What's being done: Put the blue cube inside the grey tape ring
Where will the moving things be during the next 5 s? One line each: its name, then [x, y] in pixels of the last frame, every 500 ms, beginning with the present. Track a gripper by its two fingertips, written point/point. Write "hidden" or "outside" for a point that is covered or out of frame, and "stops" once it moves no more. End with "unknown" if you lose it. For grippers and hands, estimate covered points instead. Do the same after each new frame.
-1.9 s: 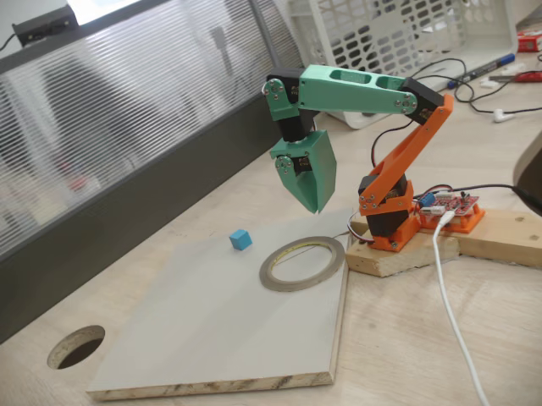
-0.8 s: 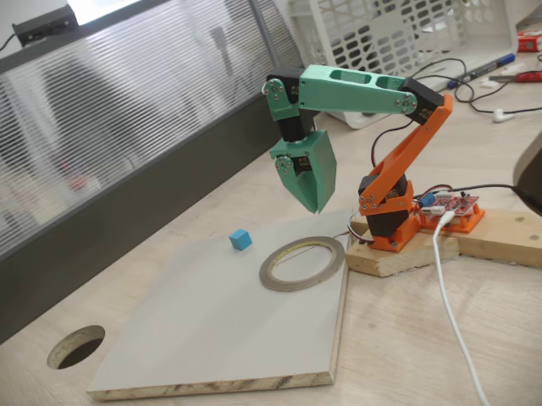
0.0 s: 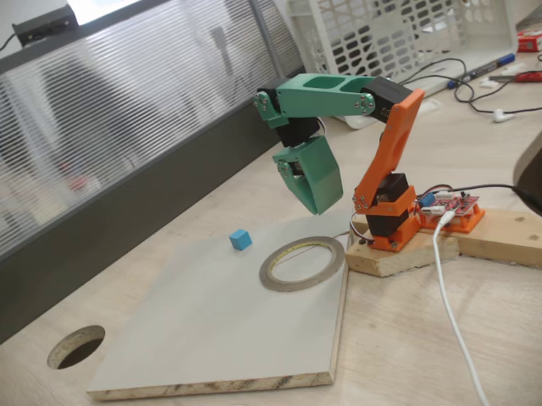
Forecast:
gripper: [337, 216]/[340, 213] [282, 204]/[285, 202] [257, 230]/[260, 228] [254, 235]/[257, 233] [254, 234]/[258, 232] [254, 234]/[258, 232] [254, 234]/[258, 232] [261, 230]/[299, 200] [260, 236]/[305, 200] [258, 241]/[303, 205] [260, 255]/[301, 216]

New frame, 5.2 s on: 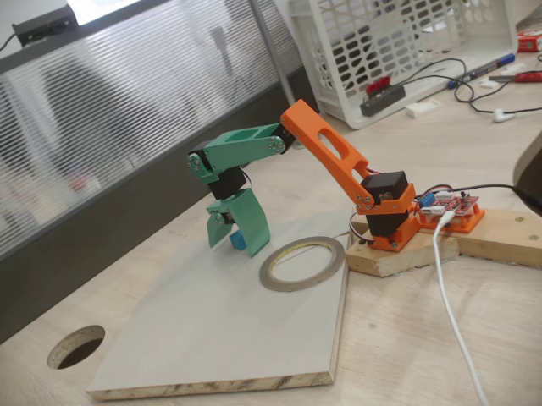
blue cube: [240, 239] [241, 239] [244, 241] [245, 242] [251, 234] [259, 221] [293, 228] [301, 242] [300, 243] stops
gripper: [260, 255]/[301, 216] [263, 261]/[288, 237] [254, 258]/[265, 248] [254, 258]/[264, 248] [254, 258]/[261, 252] [253, 236]/[261, 231] [305, 244]/[310, 237] [308, 263]/[314, 256] stops

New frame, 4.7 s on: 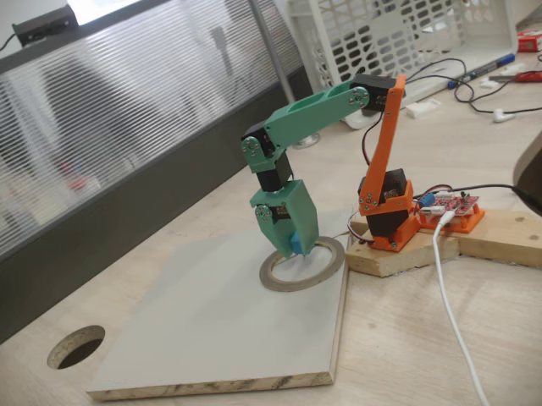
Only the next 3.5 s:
gripper: [308, 263]/[313, 257] [309, 263]/[324, 244] [310, 245]/[346, 194] [309, 245]/[346, 194] [296, 215]/[336, 166] [294, 213]/[335, 164] [312, 221]/[324, 208] [313, 219]/[314, 218]

